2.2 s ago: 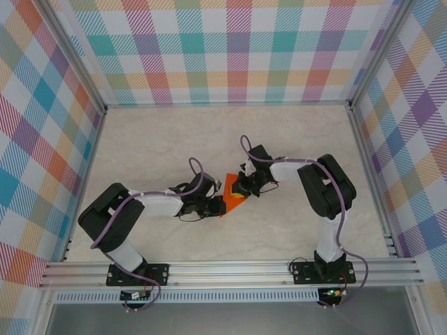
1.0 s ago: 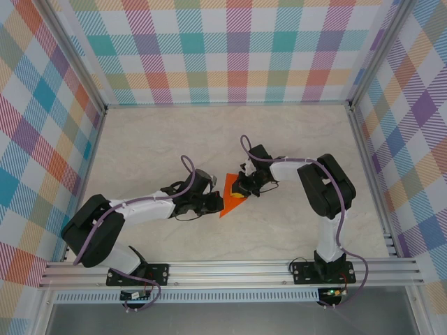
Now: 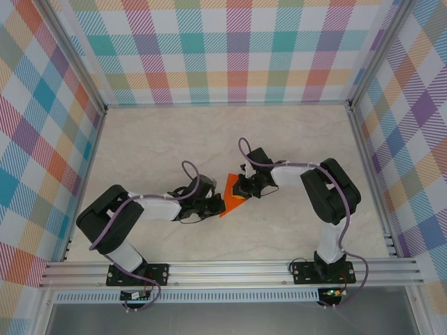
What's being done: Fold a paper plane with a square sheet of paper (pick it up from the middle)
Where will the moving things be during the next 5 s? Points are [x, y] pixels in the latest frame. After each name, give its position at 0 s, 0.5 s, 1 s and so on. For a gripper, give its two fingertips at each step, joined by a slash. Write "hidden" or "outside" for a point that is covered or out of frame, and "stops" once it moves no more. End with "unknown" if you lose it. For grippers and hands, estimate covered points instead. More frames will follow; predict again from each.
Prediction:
orange folded paper: [235, 192] [235, 192] [235, 192] [235, 192] [235, 192] [234, 193] [234, 193] [234, 193] [233, 193] [230, 180] [228, 172]
robot's left gripper: [224, 209]/[224, 209] [224, 209]/[224, 209] [224, 209]/[224, 209] [224, 210]/[224, 210] [224, 210]/[224, 210] [222, 210]/[226, 209] [204, 187]/[220, 181] [191, 194]/[211, 184] [196, 193]/[213, 181] [198, 192]/[213, 179] [209, 181]/[217, 168]
robot's right gripper: [233, 195]/[233, 195] [229, 201]/[229, 201] [229, 201]/[229, 201] [236, 187]/[236, 187] [244, 173]/[244, 173] [255, 162]/[258, 164] [246, 174]/[257, 181] [237, 186]/[245, 191] [233, 182]/[237, 185] [231, 181]/[231, 182] [230, 155]/[231, 156]

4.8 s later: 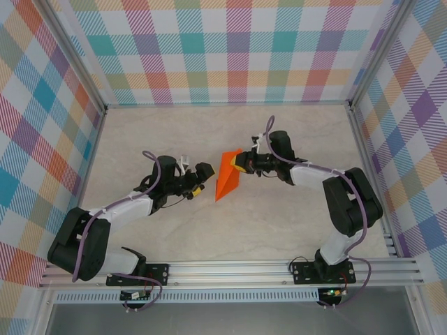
orange folded paper: [228, 173] [228, 171] [227, 169] [222, 165] [197, 161] [189, 167] [200, 177] [203, 179] [204, 179] [209, 183] [219, 188]
robot's left gripper: [204, 186]/[215, 172] [217, 175]/[221, 165] [221, 169]/[222, 166] [219, 170]/[219, 170] [191, 165]/[191, 165] [192, 171]/[193, 172] [204, 177]/[216, 182] [171, 174]/[192, 169] [153, 190]/[174, 177] [157, 190]/[177, 177] [165, 190]/[184, 177]
robot's right gripper: [231, 163]/[231, 164] [229, 154]/[229, 155] [229, 154]/[229, 155] [233, 156]/[238, 163] [252, 161]/[271, 172] [266, 168]/[288, 178] [269, 171]/[292, 181] [234, 180]/[252, 184] [197, 185]/[207, 187] [203, 194]/[212, 193] [218, 192]/[227, 191]

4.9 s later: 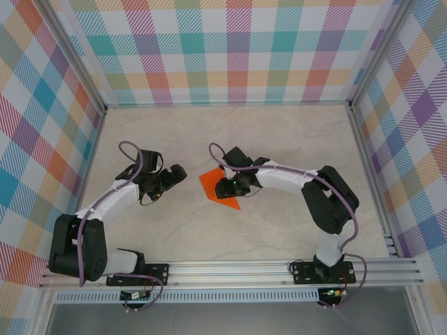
robot's left gripper: [164, 189]/[182, 176] [174, 191]/[189, 176] [189, 194]/[202, 182] [207, 200]/[215, 193] [214, 198]/[217, 194] [215, 195]/[215, 195] [215, 193]/[215, 193] [216, 191]/[216, 191] [215, 191]/[216, 191] [214, 189]/[216, 187] [198, 179]/[205, 173]
robot's right gripper: [218, 196]/[228, 194] [219, 189]/[228, 190] [222, 190]/[230, 192] [223, 189]/[230, 192] [223, 189]/[230, 192] [225, 187]/[236, 188] [227, 201]/[236, 193] [218, 204]/[223, 194] [218, 198]/[222, 191] [219, 193]/[220, 192] [225, 190]/[225, 190]

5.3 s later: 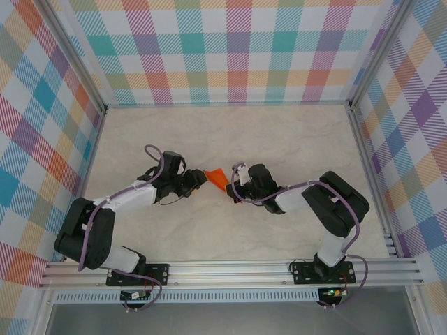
robot's left gripper: [199, 186]/[206, 180] [207, 187]/[214, 182] [211, 186]/[217, 182] [214, 187]/[219, 183] [219, 185]/[223, 182] [222, 184]/[226, 181] stops
robot's right gripper: [225, 188]/[226, 187] [224, 188]/[224, 188] [226, 188]/[226, 188] [228, 189]/[229, 189] [229, 189]/[229, 189] [229, 189]/[230, 189] [229, 189]/[229, 190] [229, 189]/[229, 190] [228, 189]/[230, 190] [233, 193]/[234, 194] [233, 194]/[235, 195]

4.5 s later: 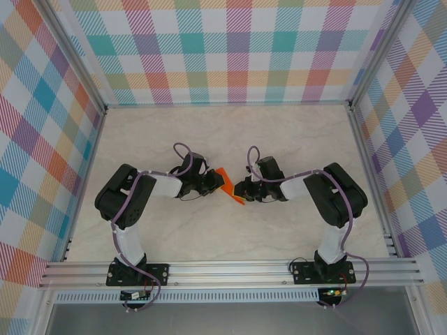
robot's right gripper: [233, 193]/[234, 194] [233, 194]/[235, 196] [237, 200]/[238, 201] [238, 202]/[240, 203] [241, 199]/[244, 200] [227, 194]/[230, 195] [231, 199]/[233, 199] [233, 200]/[235, 201] [237, 205]/[239, 206] [238, 205]/[240, 205] [229, 195]/[231, 195]

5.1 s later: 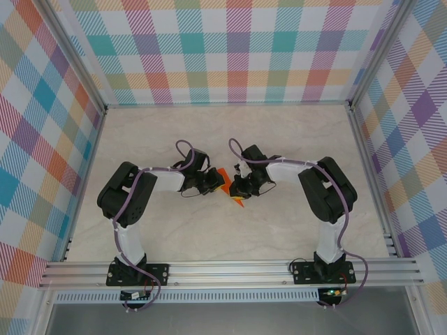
robot's left gripper: [223, 185]/[225, 185] [224, 185]/[225, 184] [224, 185]/[225, 184] [224, 185]/[225, 184] [228, 187]/[229, 186] [226, 186]/[227, 186] [224, 185]/[225, 184] [217, 181]/[218, 180] [215, 179]/[217, 178] [210, 174]/[212, 174] [200, 167]/[201, 167]
robot's right gripper: [230, 197]/[232, 197] [237, 203]/[238, 203] [238, 200]/[239, 200] [229, 196]/[230, 196] stops

